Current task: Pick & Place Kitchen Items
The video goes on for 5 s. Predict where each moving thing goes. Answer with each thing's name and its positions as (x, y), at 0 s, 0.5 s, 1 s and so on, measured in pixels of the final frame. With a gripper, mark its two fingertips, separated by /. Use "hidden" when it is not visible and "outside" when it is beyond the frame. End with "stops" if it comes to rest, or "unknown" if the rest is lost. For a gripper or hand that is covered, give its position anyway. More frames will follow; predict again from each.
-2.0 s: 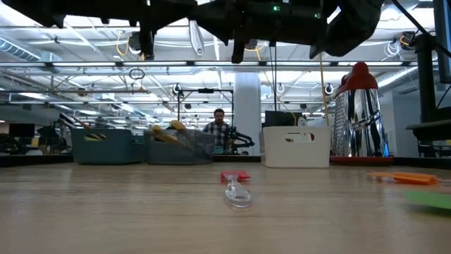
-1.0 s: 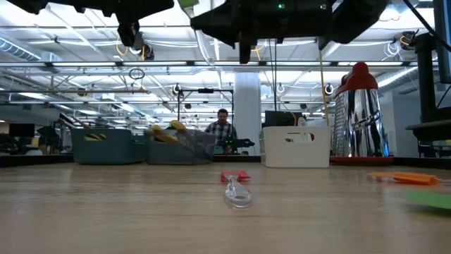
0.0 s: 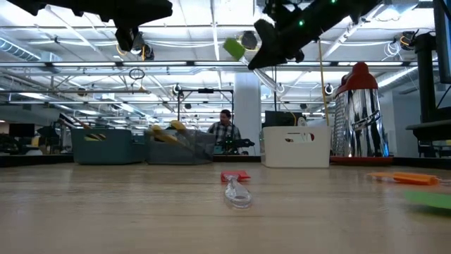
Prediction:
green spatula with clear handle: (252, 66) (273, 94) (288, 117) (295, 132) hidden hidden hidden hidden hidden hidden hidden
robot's left gripper: (172, 11)/(171, 7) (172, 16)/(172, 12) (172, 16)/(172, 12) (173, 19)/(173, 15) stops
robot's right gripper: (254, 66)/(254, 66) (275, 94)/(275, 94) (291, 114)/(291, 114) (295, 130)/(295, 130) (300, 138)/(303, 139) (296, 136)/(303, 138) (280, 126)/(284, 128) (291, 138)/(295, 141) (293, 138)/(298, 139) stops

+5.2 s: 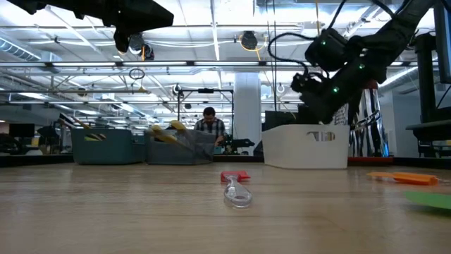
orange spatula with clear handle: (431, 180) (431, 180) (431, 180) (431, 180) (431, 180) (431, 180) (431, 180) (433, 180) (433, 179) (424, 166) (366, 138)
robot's right gripper: (291, 135)/(293, 136) (271, 74)/(274, 81) (275, 26)/(275, 38) (292, 36)/(293, 55) (393, 98)/(400, 112) (385, 136)/(391, 144) (376, 155)/(383, 162) (380, 162)/(381, 169) (387, 173)/(387, 173) (368, 139)/(368, 139) (322, 99)/(322, 99)

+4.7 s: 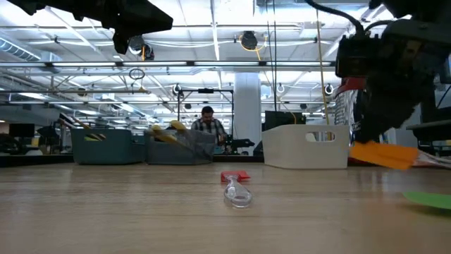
orange spatula with clear handle: (419, 159) (331, 125) (302, 103) (298, 118) (300, 131) (303, 136) (305, 139) hidden hidden hidden hidden
robot's right gripper: (358, 128)/(358, 128) (306, 77)/(306, 77) (291, 59)/(291, 59) (290, 90)/(290, 90) (292, 115)/(292, 115) (297, 116)/(297, 116) (299, 117)/(299, 117) (301, 125)/(301, 125) (306, 130)/(308, 129) (304, 130)/(310, 129) (292, 120)/(298, 120)

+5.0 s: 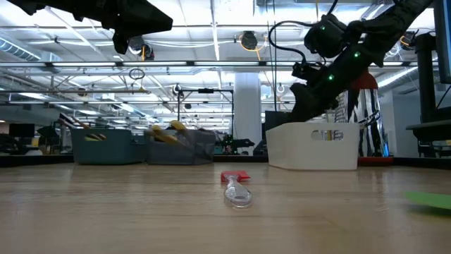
green spatula with clear handle: (443, 201) (443, 201) (443, 201) (443, 201) (443, 201) (443, 201) (443, 201) (443, 201) (443, 201) (445, 203) (447, 190)
robot's left gripper: (172, 26)/(172, 22) (169, 36)/(170, 32) (168, 37)/(167, 34) (171, 43)/(170, 37) (175, 52)/(176, 44) (174, 54)/(175, 47) (170, 63)/(171, 56) stops
robot's right gripper: (292, 120)/(298, 120) (275, 101)/(282, 103) (266, 61)/(269, 68) (283, 25)/(280, 44) (273, 10)/(267, 39) (321, 65)/(306, 100) (410, 118)/(378, 135) (434, 155)/(396, 169) outside/(433, 211) (446, 217)/(445, 217) (378, 136)/(378, 136)

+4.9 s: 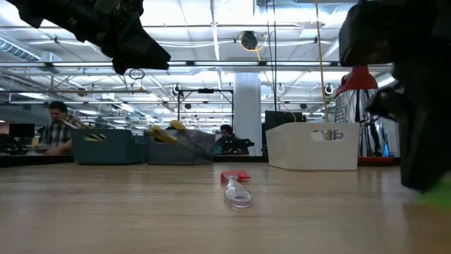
green spatula with clear handle: (447, 197) (444, 167) (430, 161) (397, 145) (366, 137) (342, 132) (320, 114) (318, 116) (322, 126) hidden hidden
robot's right gripper: (401, 160)/(401, 160) (358, 127)/(358, 127) (343, 131)/(343, 131) (323, 108)/(323, 108) (302, 101)/(302, 101) (292, 98)/(292, 98) (289, 89)/(289, 89) (293, 97)/(293, 97) (304, 129)/(304, 129) (307, 133)/(307, 133) (305, 134)/(306, 134)

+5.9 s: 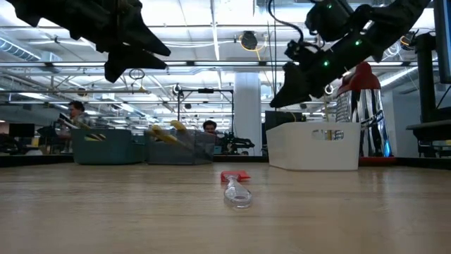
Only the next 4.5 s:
red spatula with clear handle: (236, 188) (236, 188) (236, 188) (236, 188) (238, 187) (240, 187) (244, 183) (250, 177) (255, 162) (256, 116)
robot's left gripper: (167, 66)/(170, 54) (168, 62)/(170, 51) (168, 63)/(170, 52) (157, 71)/(155, 61) (157, 70)/(155, 60) (158, 69)/(156, 60) (158, 69)/(155, 59) (157, 71)/(154, 61) stops
robot's right gripper: (275, 103)/(280, 104) (261, 66)/(263, 75) (234, 75)/(238, 92) (231, 131)/(242, 143) (238, 141)/(250, 152) (239, 163)/(253, 174) (237, 168)/(245, 175) (239, 167)/(240, 168) (232, 116)/(232, 116) (241, 56)/(241, 56)

